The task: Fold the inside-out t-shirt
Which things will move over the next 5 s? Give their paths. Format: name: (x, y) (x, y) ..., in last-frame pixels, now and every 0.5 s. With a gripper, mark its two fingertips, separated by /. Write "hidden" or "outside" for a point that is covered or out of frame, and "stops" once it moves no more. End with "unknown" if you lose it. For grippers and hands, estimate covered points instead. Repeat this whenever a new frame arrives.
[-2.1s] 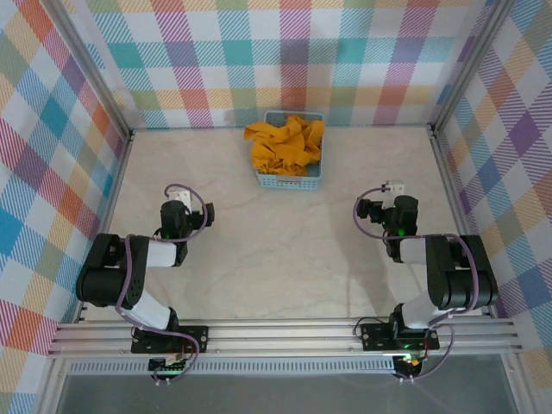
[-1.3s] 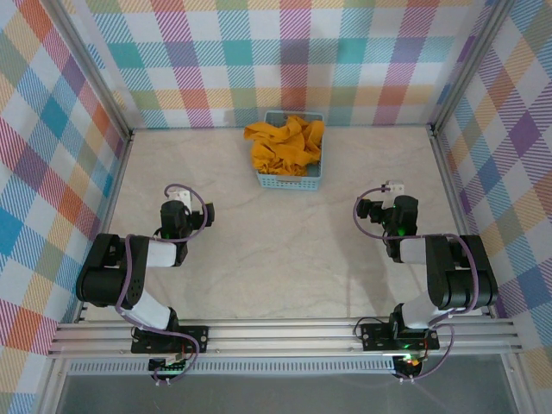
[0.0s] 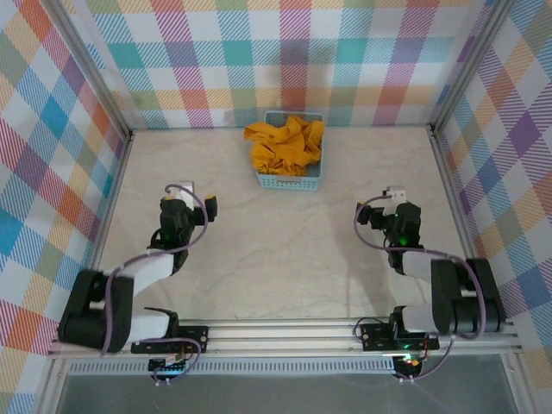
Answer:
orange t-shirt: (285, 147) (285, 147) (285, 147) (285, 147) (288, 146) (302, 141) (321, 143) (345, 148) (396, 153) (389, 122) (327, 151)
light blue plastic basket: (292, 151) (292, 151) (292, 151) (292, 151) (294, 150) (306, 146) (321, 147) (338, 152) (394, 155) (400, 155) (400, 155)
robot's left gripper: (178, 197)/(209, 196) (148, 195)/(176, 175) (180, 213)/(208, 199) (196, 213)/(224, 202) (196, 211)/(225, 201) (195, 211)/(223, 201) (194, 212)/(223, 202) (189, 212)/(219, 202) stops
robot's right gripper: (363, 202)/(392, 200) (391, 163)/(420, 176) (332, 153)/(360, 157) (282, 156)/(308, 152) (280, 163)/(304, 157) (304, 154)/(313, 154) (323, 151)/(325, 151) (364, 151)/(366, 151) (411, 152)/(413, 153) (411, 114)/(414, 115) (334, 118)/(337, 118)

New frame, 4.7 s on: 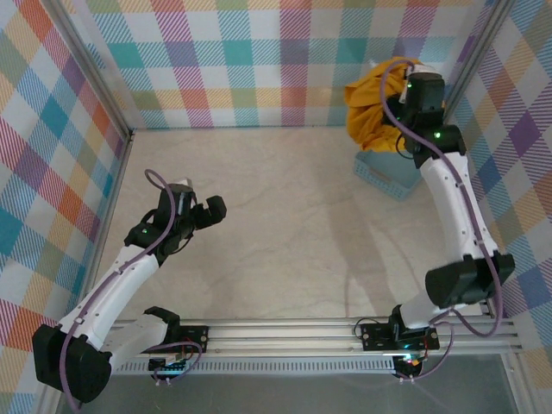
orange t-shirt: (384, 105) (289, 181) (286, 205) (282, 217) (278, 214) (282, 225) (286, 231) (285, 232) (285, 232) (289, 229) (290, 210)
robot's left gripper: (189, 214)/(218, 204) (187, 215)/(217, 205) (211, 222)/(239, 214) (243, 230)/(253, 228) (227, 187)/(228, 187) (214, 179)/(226, 176) (214, 212)/(241, 210) (217, 268)/(243, 267) (230, 267)/(246, 266) (232, 257)/(235, 257) (210, 207)/(210, 207)
robot's right gripper: (396, 101)/(399, 102) (304, 168)/(318, 164) (301, 215)/(324, 211) (316, 244)/(322, 244) (351, 196)/(352, 195) (363, 155)/(364, 155) (362, 186)/(362, 186) (354, 200)/(374, 203) (343, 225)/(363, 227) (353, 224)/(354, 224) (385, 179)/(386, 180)

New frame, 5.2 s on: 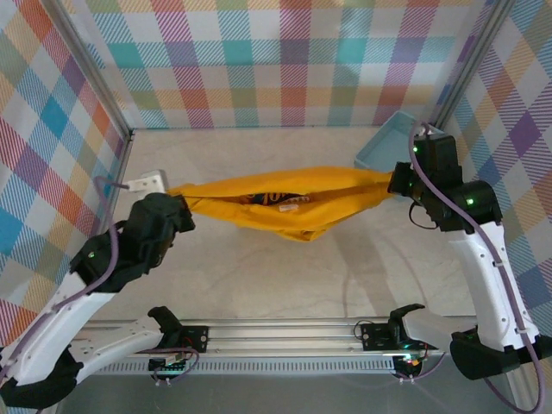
orange t-shirt: (289, 199) (284, 227) (283, 232) (283, 226) (283, 203) (286, 197) (291, 207) (296, 217) (286, 248) (270, 229) (273, 217)
robot's left gripper: (180, 197)/(180, 197) (191, 222)/(191, 222) (196, 222)/(196, 222) (194, 218)/(194, 218) (153, 163)/(153, 163) (145, 152)/(146, 152) (170, 168)/(171, 168) (119, 172)/(119, 172) (170, 147)/(170, 147) (181, 172)/(196, 164) (172, 174)/(197, 158)
robot's right gripper: (404, 173)/(405, 173) (355, 211)/(366, 212) (340, 216)/(356, 218) (344, 217)/(344, 217) (390, 146)/(391, 147) (419, 140)/(420, 140) (399, 144)/(400, 144) (483, 157)/(484, 156) (395, 104)/(396, 104) (322, 121)/(334, 122) (325, 139)/(351, 141)

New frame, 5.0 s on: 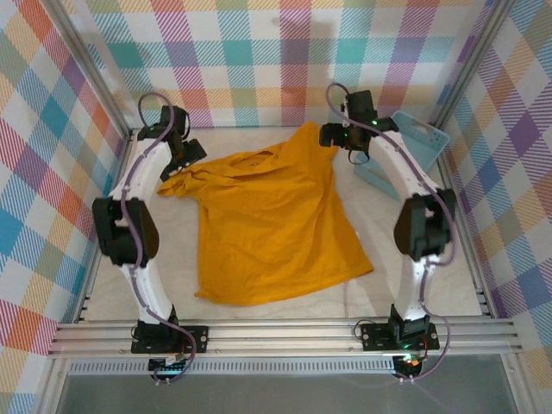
robot's left gripper: (171, 173)/(197, 158) (206, 235)/(236, 227) (219, 255)/(249, 253) (216, 261)/(246, 259) (208, 263)/(239, 259) (208, 260)/(239, 256) (209, 259)/(240, 255) (209, 258)/(240, 255) (246, 255)/(275, 267) (258, 259)/(286, 276) (243, 256)/(272, 270)
robot's right gripper: (325, 139)/(350, 141) (328, 233)/(353, 236) (332, 260)/(350, 264) (312, 281)/(326, 279) (305, 290)/(314, 289) (309, 287)/(313, 286) (308, 286)/(314, 285) (312, 286)/(313, 286) (308, 261)/(309, 261) (308, 271)/(315, 270) (310, 283)/(320, 281)

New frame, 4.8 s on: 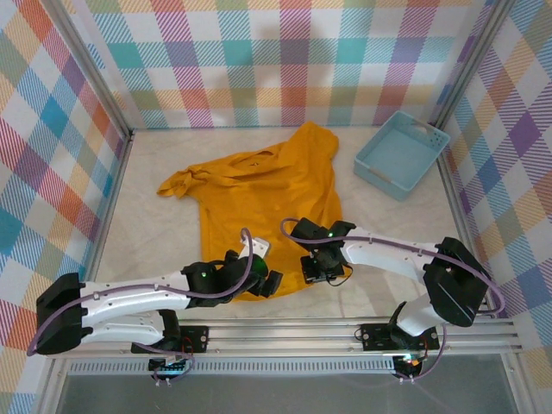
robot's left gripper: (246, 257)/(275, 271) (242, 257)/(272, 270) (242, 257)/(271, 270) (242, 258)/(272, 271) (263, 252)/(291, 270) (270, 255)/(292, 268) (267, 257)/(292, 275) (267, 254)/(296, 273) (268, 260)/(297, 279) (265, 257)/(292, 272) (269, 258)/(279, 263)
robot's right gripper: (310, 279)/(319, 278) (306, 287)/(318, 284) (310, 284)/(316, 283) (313, 280)/(313, 280) (304, 258)/(305, 258) (306, 255)/(306, 255) (307, 256)/(308, 256) (313, 256)/(314, 255) (303, 251)/(304, 251) stops

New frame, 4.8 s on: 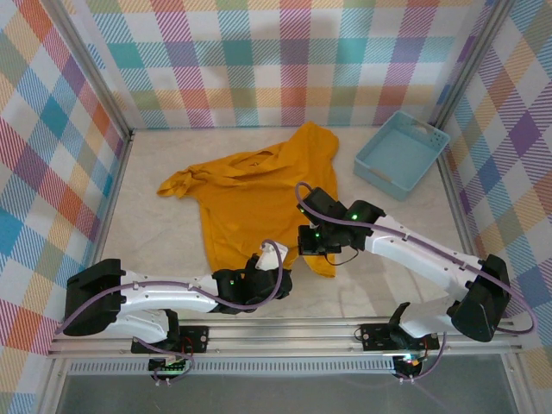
orange t-shirt: (266, 207) (266, 205) (266, 203) (267, 202) (267, 201) (267, 199) (266, 194) (266, 189) (265, 188) (262, 195) (261, 195)
robot's left gripper: (266, 257)/(283, 266) (275, 255)/(275, 255) (278, 228)/(278, 228) (273, 230)/(273, 230) (270, 226)/(270, 226) (268, 226)/(268, 226) (269, 227)/(269, 227) (271, 222)/(271, 222) (263, 187)/(263, 187) (280, 183)/(280, 183) (280, 186)/(280, 187)
robot's right gripper: (303, 247)/(304, 247) (302, 247)/(307, 247) (278, 281)/(292, 269) (263, 259)/(274, 248) (267, 280)/(274, 265) (261, 275)/(268, 258) (262, 241)/(274, 226) (263, 228)/(278, 214) (283, 227)/(297, 223) (288, 233)/(304, 228) (269, 232)/(283, 226)

